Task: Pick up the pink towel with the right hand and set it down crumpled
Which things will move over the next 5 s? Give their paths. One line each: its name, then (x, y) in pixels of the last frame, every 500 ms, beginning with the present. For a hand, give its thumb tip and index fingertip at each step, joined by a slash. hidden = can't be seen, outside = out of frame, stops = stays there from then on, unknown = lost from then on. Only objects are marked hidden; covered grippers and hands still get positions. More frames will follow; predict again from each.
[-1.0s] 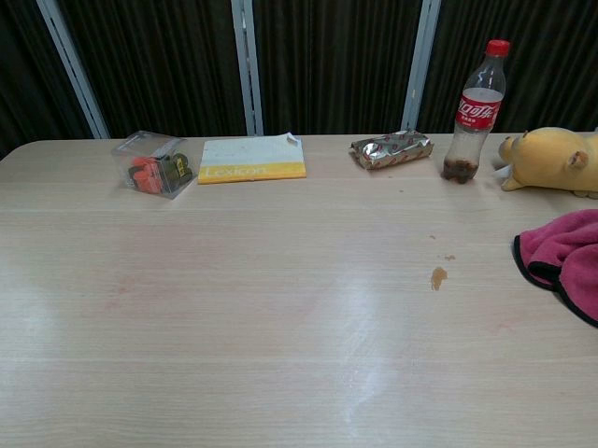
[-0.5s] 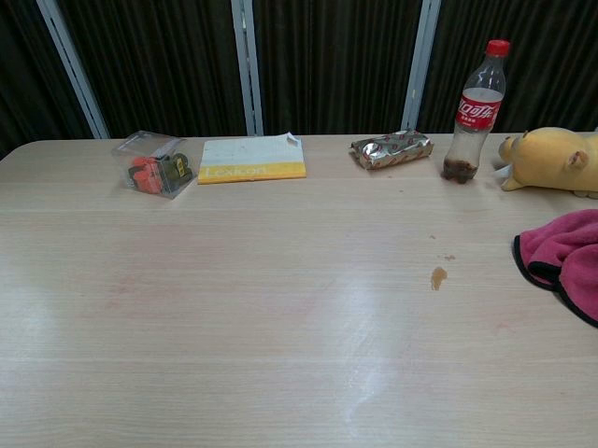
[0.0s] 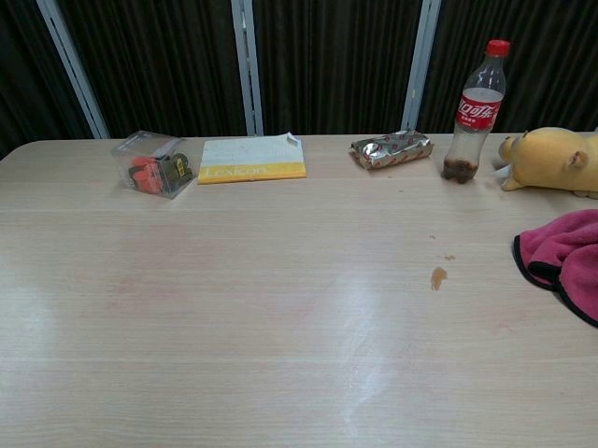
pink towel: (574, 263) (574, 263) (574, 263) (574, 263) (567, 263) (520, 271) (422, 318) (412, 320) (496, 278) (572, 241) (544, 237)
right robot hand: outside outside outside outside outside (533, 257)/(519, 218) (430, 308)/(411, 262) (425, 311)/(409, 268) (497, 272)/(485, 233) outside (563, 226)/(557, 189)

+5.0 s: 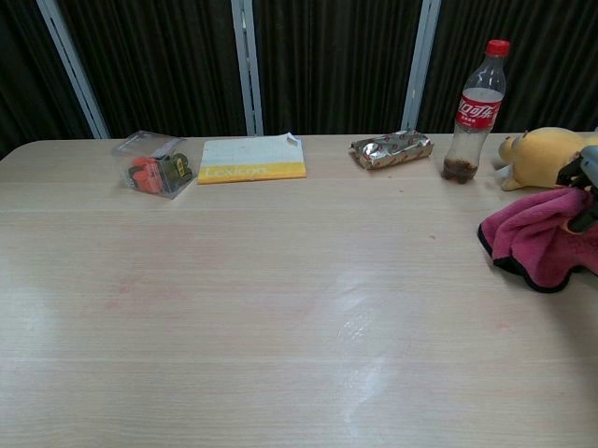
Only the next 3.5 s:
pink towel: (544, 237) (490, 241) (388, 268) (469, 197) (527, 223) (526, 262) (523, 270) (523, 270)
right robot hand: (563, 226)/(557, 189) (489, 231)/(482, 194) (401, 257)/(391, 214) (495, 188)/(480, 140) (561, 213)/(547, 168) (590, 225)/(564, 125) outside outside

